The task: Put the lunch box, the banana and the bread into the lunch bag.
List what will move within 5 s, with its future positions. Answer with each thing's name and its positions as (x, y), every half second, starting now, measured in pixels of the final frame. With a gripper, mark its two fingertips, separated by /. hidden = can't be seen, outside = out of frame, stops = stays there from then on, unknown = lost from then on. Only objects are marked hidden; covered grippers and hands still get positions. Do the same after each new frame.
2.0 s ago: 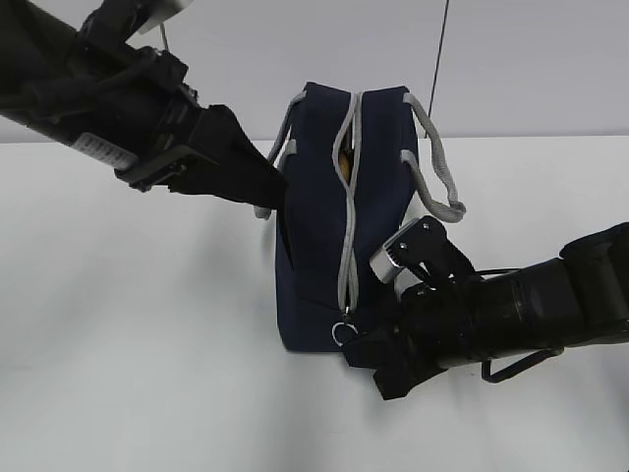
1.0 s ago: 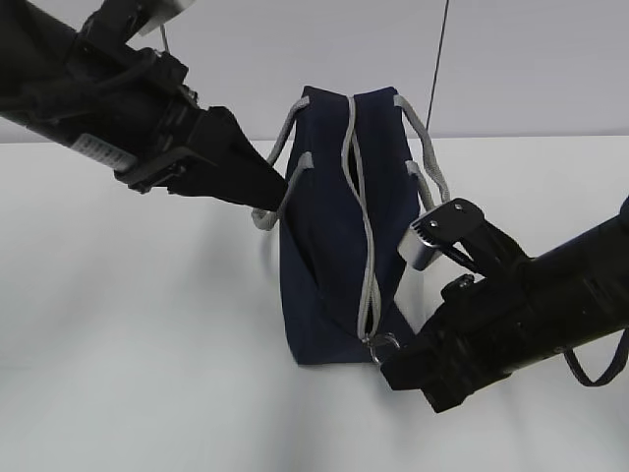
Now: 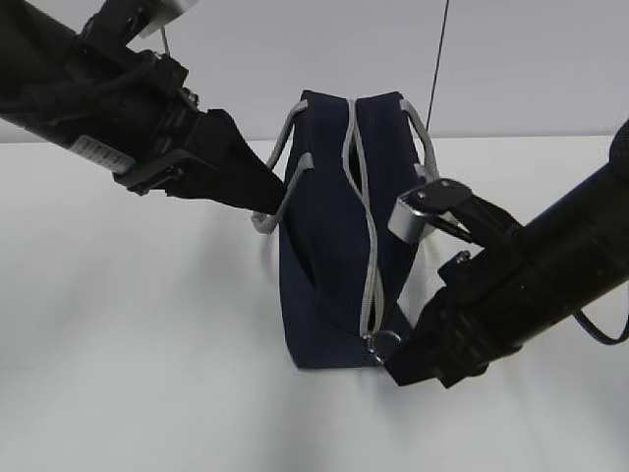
navy lunch bag with grey zipper: (351, 230) (357, 222) (357, 210) (357, 204) (358, 198) (358, 196) (357, 199) (357, 202) (358, 205) (364, 206) (360, 218)
robot's left gripper: (259, 199)/(284, 203) (259, 201)/(284, 206) (259, 202)/(283, 206) (256, 202)/(279, 210) (265, 178)/(292, 186) (284, 185)/(313, 199) (313, 202)/(339, 217) (321, 207)/(346, 223) (334, 197)/(355, 210) (350, 206)/(350, 206) (344, 241)/(344, 241)
robot's right gripper: (398, 380)/(398, 380) (402, 279)/(402, 279) (400, 213)/(400, 213) (404, 147)/(404, 147) (399, 118)/(399, 118) (399, 119)/(399, 119) (401, 132)/(401, 132) (400, 138)/(400, 138) (400, 140)/(400, 140) (398, 138)/(398, 138) (397, 77)/(397, 77)

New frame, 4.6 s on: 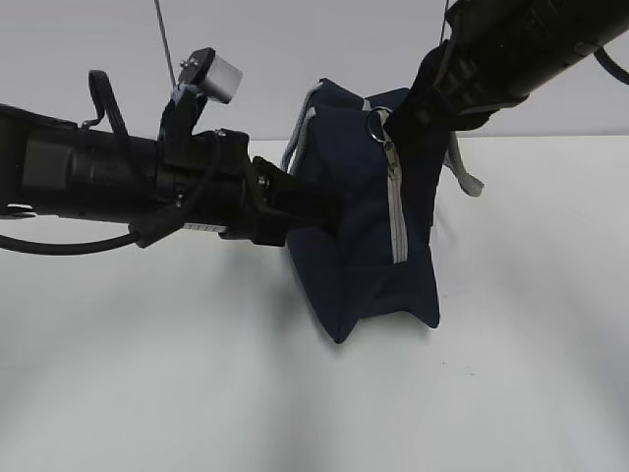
navy lunch bag with grey zipper: (365, 206) (359, 220) (353, 234) (351, 244) (351, 251) (351, 258) (349, 259) (350, 259) stops
robot's left gripper: (350, 209)/(350, 209) (343, 247)/(343, 247) (325, 294)/(325, 294) (324, 311)/(324, 311) (325, 328)/(325, 328) (317, 344)/(317, 344) (308, 339)/(314, 346) (216, 188)/(246, 170) (227, 125)/(254, 91) (294, 143)/(319, 109) (309, 134)/(309, 133)
robot's right gripper: (397, 130)/(397, 130) (397, 70)/(397, 70) (369, 104)/(369, 104) (354, 94)/(354, 94) (346, 72)/(346, 72) (340, 84)/(340, 84) (335, 89)/(335, 89) (334, 97)/(334, 97) (335, 101)/(335, 101) (335, 101)/(335, 101) (331, 92)/(331, 92)

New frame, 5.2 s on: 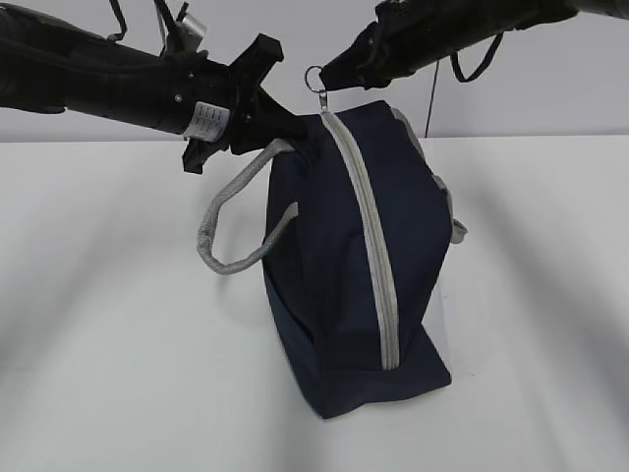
navy lunch bag with grey zipper: (355, 259) (353, 253) (352, 248) (350, 243) (349, 243) (349, 243) (343, 246) (325, 247) stops
robot's left gripper: (309, 134)/(310, 134) (321, 118)/(322, 117) (316, 109)/(317, 109) (304, 114)/(305, 114) (304, 116)/(305, 116) (297, 102)/(297, 102) (286, 113)/(314, 103) (207, 90)/(242, 70) (103, 142)/(150, 137) outside/(36, 266) outside
robot's right gripper: (332, 81)/(332, 81) (325, 92)/(325, 92) (336, 86)/(336, 86) (332, 91)/(332, 91) (330, 113)/(330, 113) (342, 140)/(342, 140) (336, 118)/(346, 105) (348, 34)/(369, 43) (383, 65)/(420, 80) (451, 128)/(500, 137) (611, 254)/outside

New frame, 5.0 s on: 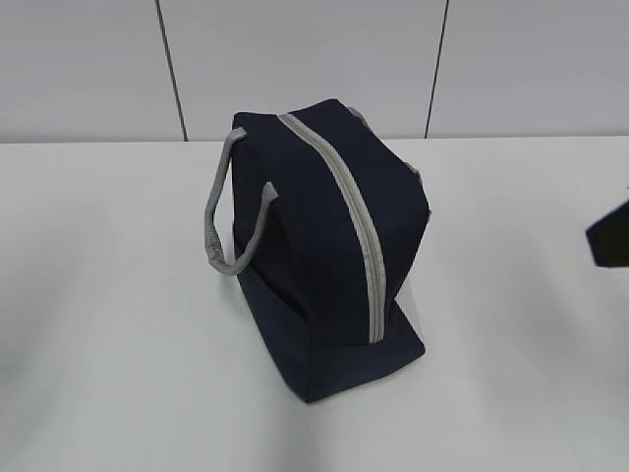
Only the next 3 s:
robot's right gripper: (593, 244)/outside outside stops

